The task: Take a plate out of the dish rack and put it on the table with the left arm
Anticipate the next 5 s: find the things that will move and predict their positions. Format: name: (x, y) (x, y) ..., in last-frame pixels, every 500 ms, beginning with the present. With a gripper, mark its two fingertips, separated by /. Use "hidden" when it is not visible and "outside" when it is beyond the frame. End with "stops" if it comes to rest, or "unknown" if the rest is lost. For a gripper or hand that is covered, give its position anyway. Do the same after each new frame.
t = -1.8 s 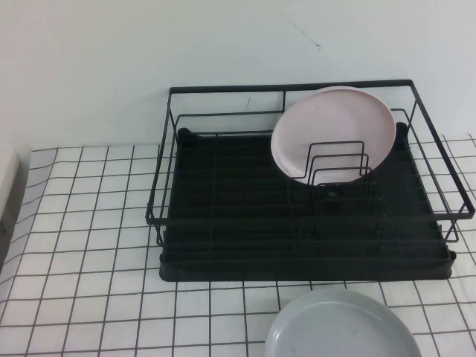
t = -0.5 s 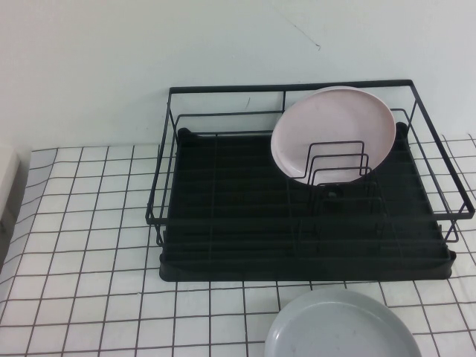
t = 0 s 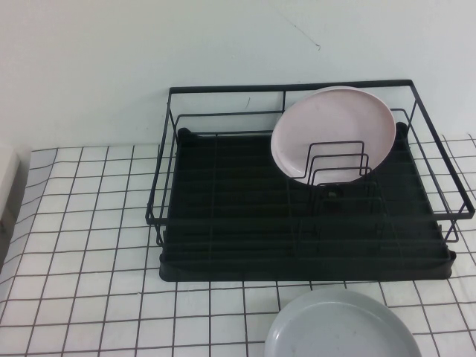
robot's left gripper: outside outside outside (81, 258)/(81, 258) (168, 135)/(168, 135) (252, 109)/(254, 111) (278, 106)/(291, 124) (271, 107)/(285, 123) (273, 111)/(288, 125) (275, 113)/(289, 127) (276, 115)/(289, 128)

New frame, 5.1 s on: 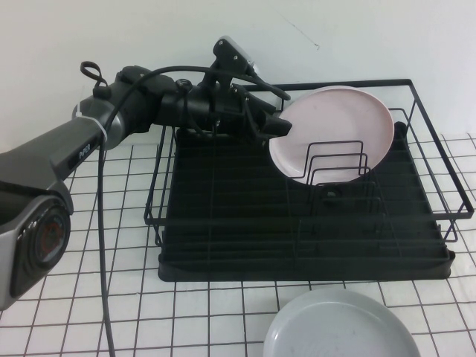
pink plate: (332, 135) (331, 135) (331, 119) (332, 103) (334, 109) (341, 203) (348, 296) (349, 340) (347, 350) (347, 353) (347, 356)
robot's left gripper: (276, 115)/(289, 128) (278, 119)/(289, 129) (277, 107)/(280, 110) (278, 32)/(280, 34) (273, 89)/(277, 91) (310, 234)/(314, 237) (292, 297)/(296, 299) (288, 325)/(292, 327) (282, 318)/(308, 329) (265, 270)/(283, 279) (280, 191)/(280, 191)

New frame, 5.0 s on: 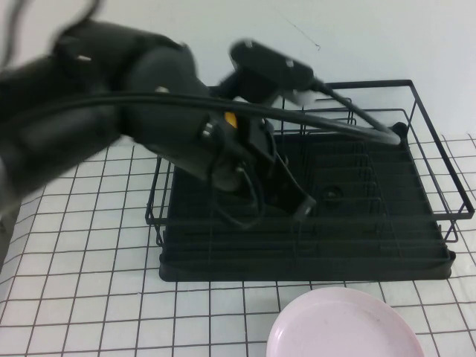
robot's left gripper: (280, 191)/(280, 191) (205, 212)/(206, 212) (178, 281)/(179, 281) (105, 275)/(105, 275) outside outside outside stops

